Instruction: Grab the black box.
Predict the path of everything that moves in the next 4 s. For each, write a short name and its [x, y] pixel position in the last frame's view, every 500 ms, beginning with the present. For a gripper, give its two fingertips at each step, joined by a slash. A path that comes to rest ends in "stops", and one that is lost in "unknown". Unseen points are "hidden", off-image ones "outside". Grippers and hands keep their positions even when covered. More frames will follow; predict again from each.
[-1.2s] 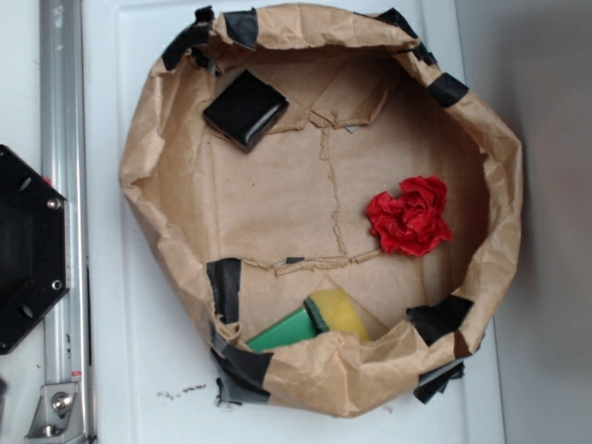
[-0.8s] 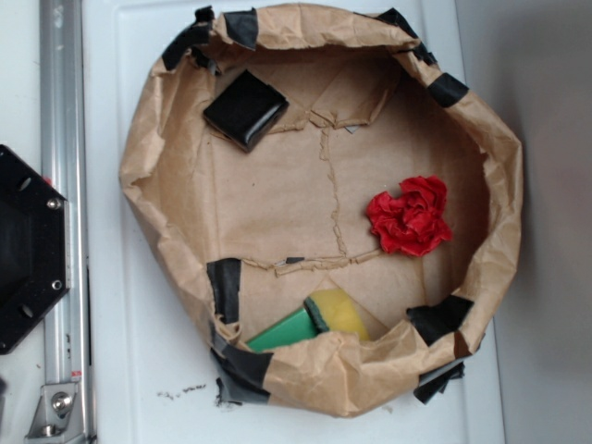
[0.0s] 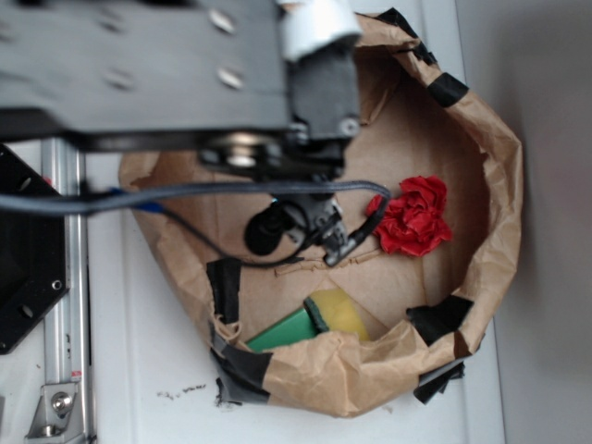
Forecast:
robot gripper: [231, 159]/[307, 107] [237, 159]/[311, 107] [253, 154]/[318, 105] [229, 139]/[291, 92] [225, 132]/[283, 89] [234, 127]/[285, 89] [234, 123]/[278, 91] [238, 123]/[280, 95] [265, 139]/[313, 113]

